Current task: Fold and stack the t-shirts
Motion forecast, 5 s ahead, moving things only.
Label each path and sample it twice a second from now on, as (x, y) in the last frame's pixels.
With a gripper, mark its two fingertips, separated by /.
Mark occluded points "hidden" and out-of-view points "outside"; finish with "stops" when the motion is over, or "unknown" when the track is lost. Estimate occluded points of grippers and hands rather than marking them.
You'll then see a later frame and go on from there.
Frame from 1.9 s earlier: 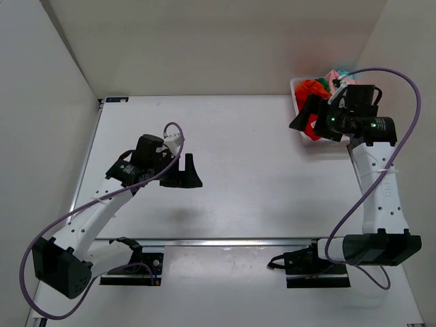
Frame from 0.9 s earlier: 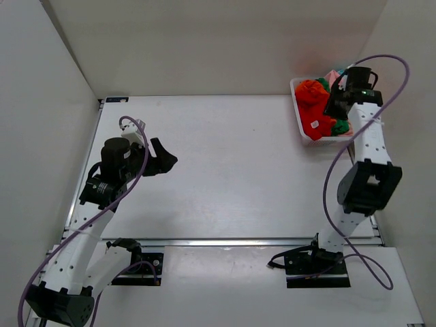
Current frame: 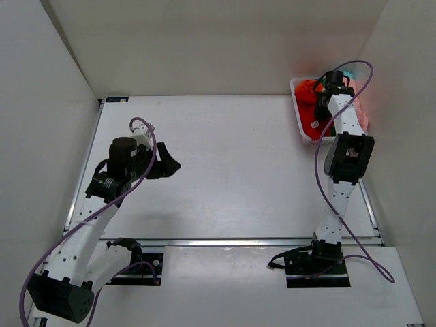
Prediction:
red t-shirt: (316, 121) (301, 127) (242, 165) (221, 177) (217, 179) (217, 179) (216, 179) (206, 178) (200, 180) (196, 182) (195, 183)
robot's left gripper: (164, 166)/(180, 165) (163, 157)/(172, 157) (140, 152)/(151, 150) (156, 187)/(168, 185) (184, 228)/(196, 224) (192, 224)/(206, 224) (209, 220)/(209, 220) (165, 166)/(165, 166) (149, 180)/(149, 180) (135, 183)/(135, 183) (136, 188)/(136, 188)
robot's right gripper: (319, 118)/(319, 118) (323, 48)/(323, 48) (244, 67)/(244, 67) (230, 157)/(239, 155) (260, 187)/(269, 187) (259, 179)/(268, 179) (270, 183)/(278, 184) (257, 186)/(265, 186) (252, 180)/(258, 180) (246, 166)/(255, 166) (242, 169)/(242, 169)

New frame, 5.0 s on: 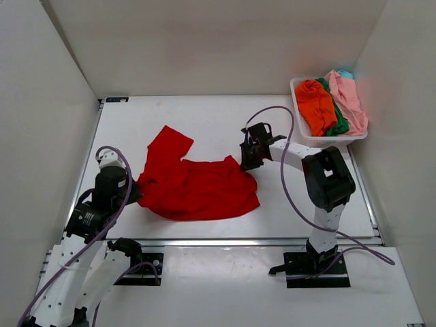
red t-shirt: (195, 183) (201, 132) (214, 136) (201, 176) (198, 173) (202, 173) (205, 175) stops
robot's left gripper: (136, 187)/(136, 187) (113, 105)/(113, 105) (88, 114)/(88, 114) (139, 165)/(139, 165) (141, 151)/(141, 151) (125, 128)/(125, 128) (156, 144)/(161, 143) (149, 160)/(168, 155) (175, 174)/(189, 171) (179, 187)/(194, 184) (185, 188)/(187, 188)
robot's right gripper: (242, 169)/(242, 169) (285, 87)/(285, 87) (309, 102)/(309, 102) (281, 163)/(281, 163) (279, 154)/(279, 154) (295, 146)/(295, 146) (281, 154)/(285, 155) (278, 150)/(285, 151) (276, 158)/(283, 159) stops

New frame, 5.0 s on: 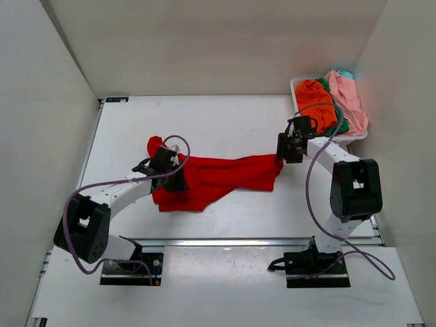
red t-shirt: (206, 176) (206, 176) (228, 155) (240, 152) (242, 153) (241, 153) (223, 144) (203, 123) (194, 133) (193, 132) (158, 151)
robot's left gripper: (183, 188)/(189, 187) (182, 185)/(182, 185) (153, 100)/(153, 100) (198, 177)/(203, 176) (189, 156)/(196, 153) (196, 147)/(201, 144) (172, 111)/(172, 111) (112, 58)/(112, 58) (111, 64)/(111, 64) (121, 70)/(121, 70) (134, 90)/(134, 90)
robot's right gripper: (277, 159)/(285, 160) (275, 156)/(276, 156) (280, 118)/(280, 118) (278, 136)/(278, 136) (274, 140)/(274, 140) (272, 141)/(272, 141) (279, 127)/(279, 127) (321, 96)/(321, 96) (309, 114)/(309, 114) (316, 119)/(316, 119) (286, 135)/(286, 135)

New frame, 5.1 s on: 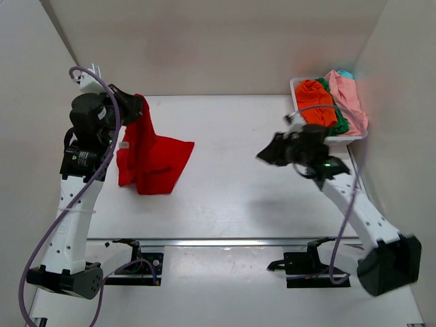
red t-shirt: (151, 155) (150, 156) (150, 156) (150, 156) (151, 156) (152, 157) (152, 156) (158, 134) (175, 115) (194, 168) (204, 188)
robot's left gripper: (138, 97)/(138, 97) (126, 107)/(126, 107) (126, 105)/(126, 105) (128, 107)/(128, 107) (133, 111)/(133, 111) (133, 110)/(133, 110) (135, 111)/(135, 111) (115, 76)/(115, 76) (77, 68)/(77, 68) (117, 90)/(117, 90) (154, 144)/(160, 142)
robot's right gripper: (258, 155)/(260, 155) (189, 157)/(192, 157) (165, 163)/(171, 164) (169, 170)/(169, 170) (177, 156)/(183, 158) (173, 165)/(178, 166) (167, 162)/(170, 163) (200, 121)/(200, 121) (281, 89)/(281, 89) (284, 111)/(284, 111) (272, 143)/(272, 143)

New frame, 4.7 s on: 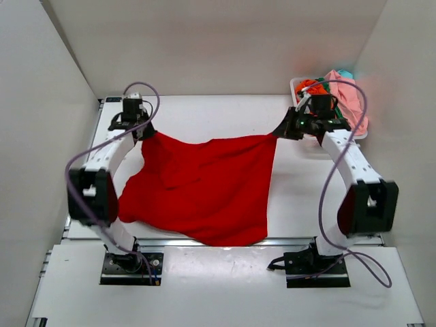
red t-shirt: (203, 188) (204, 188) (204, 188) (204, 188) (204, 188) (212, 178) (233, 166) (247, 174) stops
robot's left gripper: (150, 132)/(151, 131) (166, 150)/(172, 148) (172, 162)/(178, 161) (167, 170)/(174, 169) (170, 172)/(170, 172) (158, 100)/(158, 100) (124, 62)/(124, 62) (197, 162)/(202, 161) (226, 141)/(234, 141) (237, 150)/(245, 150) (239, 154)/(239, 154)
robot's right gripper: (273, 133)/(273, 133) (271, 140)/(271, 140) (268, 141)/(268, 141) (267, 141)/(267, 141) (266, 142)/(266, 142) (267, 123)/(267, 123) (299, 90)/(299, 90) (279, 152)/(279, 152) stops

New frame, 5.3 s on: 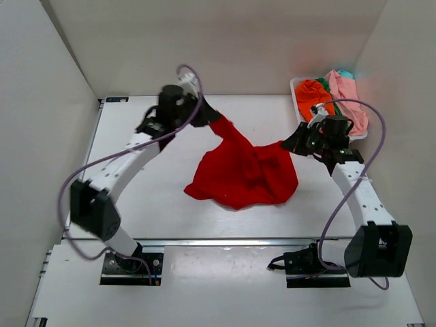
red t-shirt: (242, 171) (207, 147) (213, 155) (221, 78) (220, 124) (217, 148) (214, 125) (199, 112) (214, 164) stops
robot's left gripper: (219, 114)/(219, 114) (142, 69)/(142, 69) (156, 66)/(156, 66) (111, 31)/(111, 31) (159, 146)/(159, 146) (159, 154)/(159, 154) (146, 57)/(146, 57) (144, 127)/(144, 127) (158, 187)/(158, 187) (161, 188)/(161, 188) (156, 172)/(156, 172)
robot's right gripper: (282, 144)/(282, 144) (311, 105)/(311, 105) (280, 95)/(280, 95) (314, 43)/(314, 43) (290, 137)/(290, 137) (281, 151)/(281, 151) (276, 63)/(276, 63) (280, 125)/(280, 125) (279, 183)/(279, 183) (290, 191)/(290, 191) (290, 187)/(290, 187)

